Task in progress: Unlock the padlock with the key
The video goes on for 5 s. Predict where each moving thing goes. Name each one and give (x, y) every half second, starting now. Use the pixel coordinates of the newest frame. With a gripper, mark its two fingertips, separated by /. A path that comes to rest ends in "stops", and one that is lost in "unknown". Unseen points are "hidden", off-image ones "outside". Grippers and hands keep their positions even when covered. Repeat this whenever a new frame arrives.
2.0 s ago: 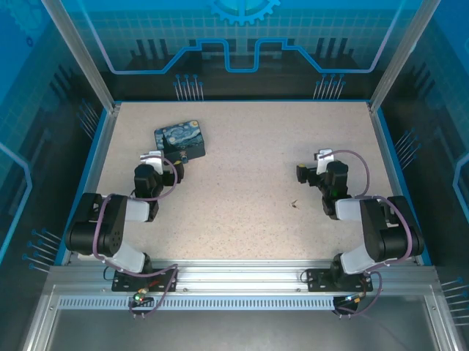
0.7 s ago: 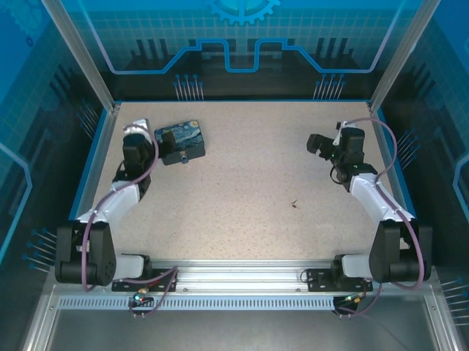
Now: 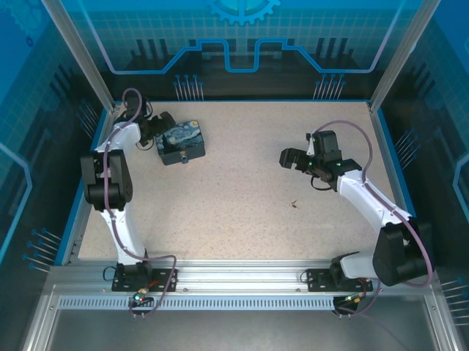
Starry Night tin box: (180, 143) (218, 148) (249, 156) (249, 156) (251, 156) (248, 161) stops
small blue padlock: (185, 159) (218, 165) (248, 175) (248, 175) (250, 175) (248, 180) stops
robot's left gripper: (151, 137)/(170, 125) (197, 139)/(216, 130) (214, 158)/(233, 148) (220, 147)/(238, 136) (227, 153)/(245, 143) (224, 164)/(241, 153) (224, 165)/(242, 154) (207, 167)/(225, 154) (212, 177)/(230, 165) (213, 180)/(231, 168) (215, 180)/(232, 168)
robot's right gripper: (284, 158)/(308, 163) (282, 154)/(304, 160) (272, 151)/(292, 160) (263, 148)/(280, 160) (258, 146)/(274, 158) (253, 152)/(270, 162) (261, 152)/(280, 164) (287, 178)/(302, 186) (290, 199)/(302, 204) (290, 201)/(299, 204) (290, 201)/(296, 203)

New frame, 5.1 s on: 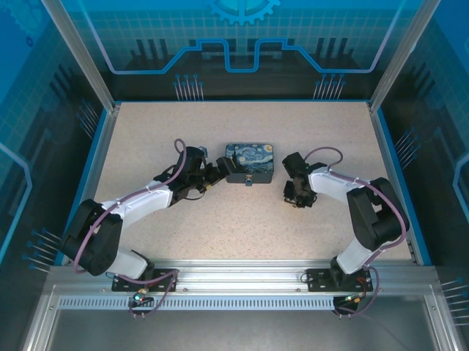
small keys on a ring: (294, 204) (295, 205) (278, 198) (262, 191) (246, 184) (243, 177) (241, 174) (243, 173) (244, 174) (244, 172) (242, 164)
robot's left gripper: (215, 180)/(232, 168) (215, 181)/(233, 168) (220, 181)/(236, 167) (230, 182)/(243, 165) (237, 187)/(241, 166) (242, 184)/(241, 161) (245, 181)/(243, 163) (246, 175)/(244, 165) (245, 174)/(244, 166) (245, 172)/(245, 169) (245, 170)/(245, 170)
robot's right gripper: (291, 201)/(296, 203) (292, 202)/(292, 202) (267, 190)/(267, 190) (252, 186)/(252, 186) (247, 181)/(247, 181) (242, 172)/(242, 172) (241, 170)/(241, 170) (243, 169)/(243, 169) (246, 170)/(247, 170) (247, 170)/(247, 170) (249, 171)/(251, 172)

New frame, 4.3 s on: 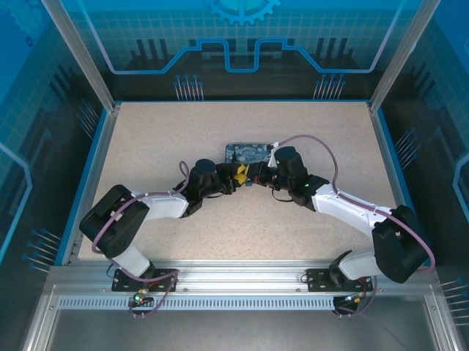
small keys on a ring: (245, 175) (243, 167) (241, 159) (230, 148) (218, 142) (214, 143) (213, 141) (213, 141) (214, 143) (222, 149) (231, 154)
robot's left gripper: (245, 173)/(244, 168) (245, 171)/(245, 171) (242, 163)/(242, 163) (229, 140)/(229, 140) (211, 135)/(211, 135) (206, 133)/(206, 133) (207, 136)/(207, 136) (206, 135)/(206, 135) (206, 134)/(206, 134) (204, 136)/(209, 127) (213, 141)/(219, 133)
robot's right gripper: (247, 170)/(247, 170) (247, 170)/(247, 170) (260, 167)/(271, 174) (256, 158)/(263, 166) (233, 143)/(236, 148) (223, 136)/(224, 141) (216, 135)/(217, 140) (214, 138)/(214, 141) (214, 141)/(214, 141) (223, 151)/(223, 151) (233, 153)/(233, 153)

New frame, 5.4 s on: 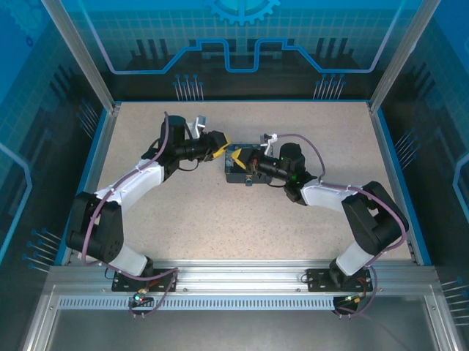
robot's left gripper: (226, 147)/(230, 142) (231, 149)/(235, 143) (234, 150)/(236, 148) (236, 150)/(236, 150) (231, 152)/(231, 152) (230, 147)/(230, 147) (229, 145)/(229, 145) stops
robot's right gripper: (233, 155)/(233, 155) (235, 154)/(235, 155) (237, 154)/(237, 154) (238, 154)/(238, 155) (245, 151)/(248, 161) (238, 142)/(240, 149) (233, 147)/(234, 152) (233, 148)/(234, 150) stops

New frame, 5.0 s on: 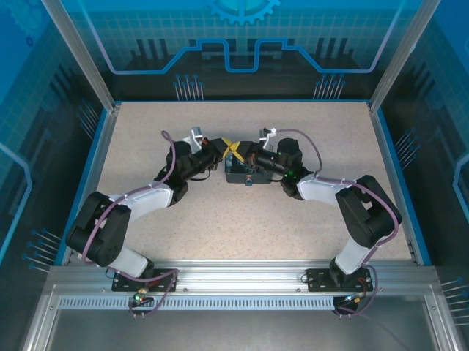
robot's left gripper: (230, 143)/(230, 143) (231, 143)/(231, 143) (233, 143)/(233, 143) (235, 141)/(235, 141) (234, 142)/(234, 142) (229, 140)/(229, 140) (227, 142)/(227, 142) (225, 143)/(225, 143) (224, 143)/(224, 143) (223, 142)/(223, 142) (210, 149)/(218, 137)
robot's right gripper: (232, 147)/(232, 148) (235, 148)/(237, 155) (246, 145)/(248, 150) (238, 145)/(240, 149) (235, 146)/(236, 149) (233, 146)/(233, 148) (231, 146)/(231, 149) (229, 146)/(230, 149) (228, 148)/(228, 149) (227, 149)/(227, 149) (233, 161)/(233, 161)

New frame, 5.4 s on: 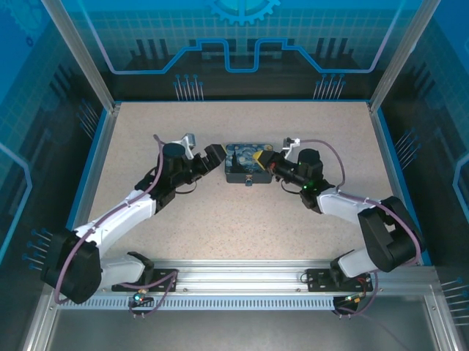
Starry Night tin box: (249, 163) (249, 163) (249, 163) (249, 162) (253, 158) (255, 155) stops
small keys on a ring: (226, 151) (241, 171) hidden hidden hidden hidden hidden hidden hidden hidden hidden
robot's left gripper: (210, 163)/(225, 151) (229, 186)/(247, 182) (234, 193)/(253, 192) (237, 185)/(258, 187) (243, 178)/(264, 182) (253, 176)/(272, 178) (255, 175)/(274, 175) (259, 174)/(279, 175) (258, 176)/(279, 178) (261, 177)/(276, 174) (261, 177)/(271, 173)
robot's right gripper: (255, 155)/(255, 155) (267, 161)/(267, 161) (266, 164)/(266, 164) (265, 164)/(265, 164) (265, 162)/(265, 162) (271, 157)/(271, 157) (275, 149)/(275, 149) stops

